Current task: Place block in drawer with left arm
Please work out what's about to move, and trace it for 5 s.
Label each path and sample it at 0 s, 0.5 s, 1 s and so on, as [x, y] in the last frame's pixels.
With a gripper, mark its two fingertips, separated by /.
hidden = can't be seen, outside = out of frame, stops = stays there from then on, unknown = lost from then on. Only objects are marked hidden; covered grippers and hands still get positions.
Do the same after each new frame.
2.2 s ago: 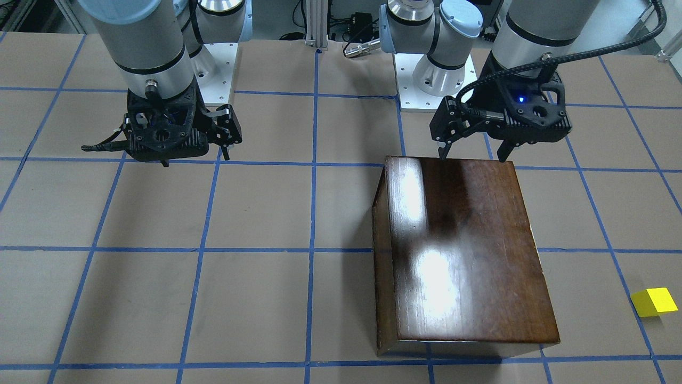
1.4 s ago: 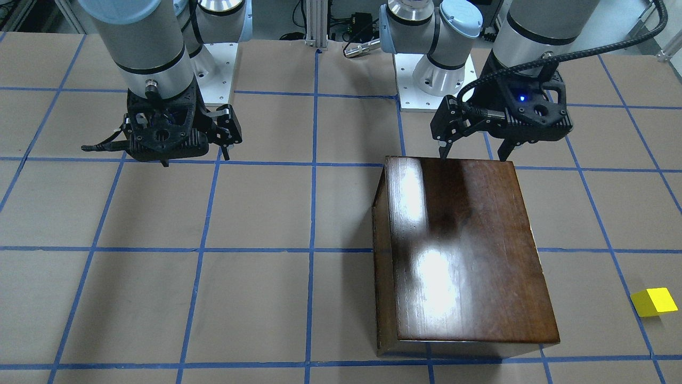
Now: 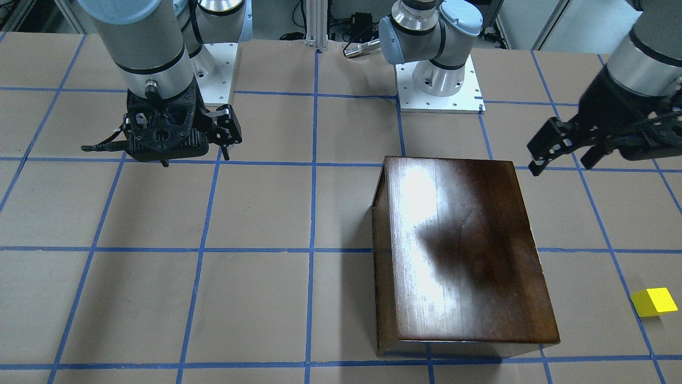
light wooden drawer with dark front: hidden hidden hidden hidden hidden hidden hidden hidden [480, 258] [494, 258] [508, 258]
robot's left gripper: [581, 166]/[533, 172] [636, 175]/[595, 182] [649, 216]/[610, 215] [609, 238]/[577, 230] [579, 248]/[551, 238] [560, 256]/[533, 245] [554, 259]/[527, 249] [549, 262]/[523, 252] [553, 265]/[527, 255] [570, 263]/[543, 254] [587, 258]/[561, 250]

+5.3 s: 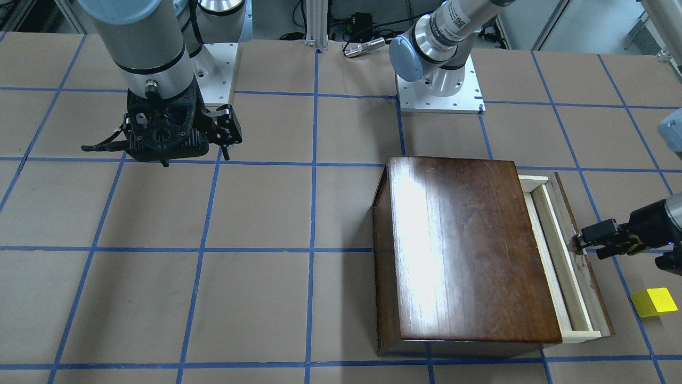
light wooden drawer with dark front: [516, 258] [525, 258] [532, 258] stops
robot's left gripper: [595, 255]/[569, 248] [608, 251]/[582, 244] [622, 243]/[594, 236] [638, 197]/[606, 189] [631, 153]/[593, 145] [577, 146]/[533, 144] [502, 157]/[451, 153] [499, 156]/[446, 152] [502, 152]/[449, 148] [542, 152]/[488, 148] [623, 167]/[573, 153]

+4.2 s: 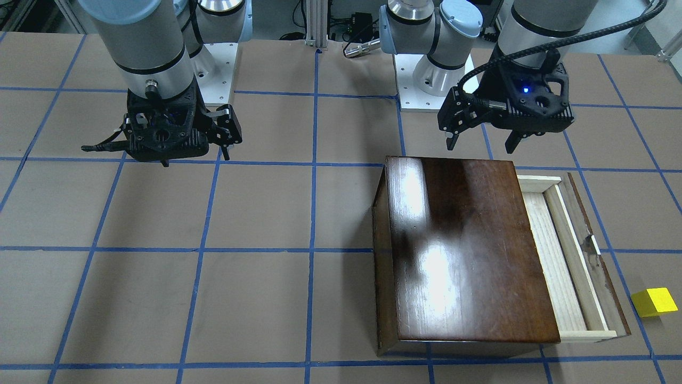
robot's left gripper: [506, 150]/[452, 147] [568, 155]/[516, 149] [644, 176]/[595, 157] [681, 219]/[637, 191] outside/[654, 229] outside/[663, 253] outside/[661, 260] outside/[657, 271] [675, 314]/[650, 276] [666, 318]/[642, 281] [659, 321]/[636, 284]

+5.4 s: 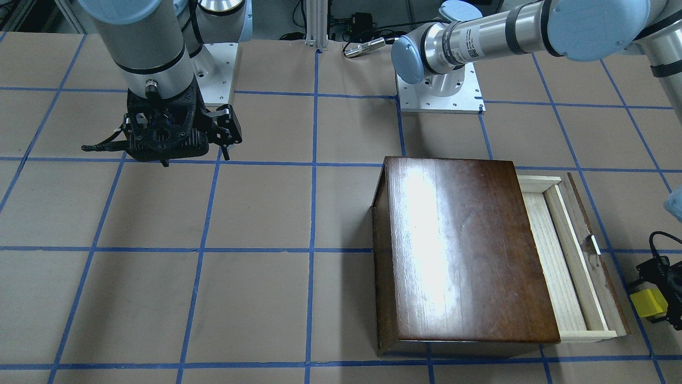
yellow block: [650, 303] [650, 303] [649, 303] [649, 303] [660, 282] [671, 260] [658, 249] [613, 250] [568, 250] [554, 252] [554, 254]
robot's left gripper: [655, 321]/[633, 285] [649, 317]/[636, 295] [649, 318]/[636, 295] [649, 317]/[636, 295] [651, 317]/[638, 295] [669, 298]/[654, 274] [679, 245]/[662, 219] [604, 253]/[592, 226] [556, 267]/[548, 241] [569, 261]/[552, 220] [598, 193]/[568, 148]

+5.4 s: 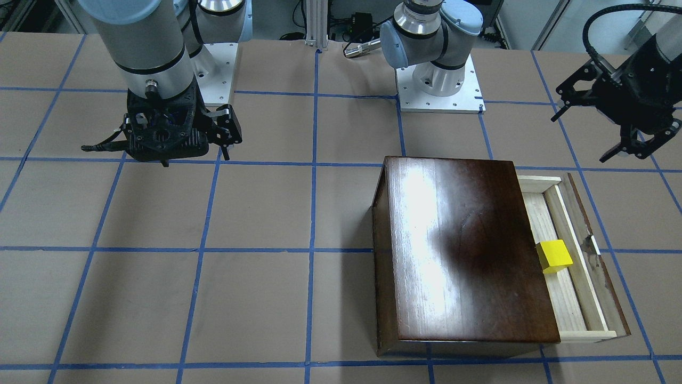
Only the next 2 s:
robot's left gripper: [599, 157]/[555, 121] [569, 151]/[514, 135] [508, 158]/[454, 154] [499, 158]/[445, 156] [488, 158]/[436, 156]

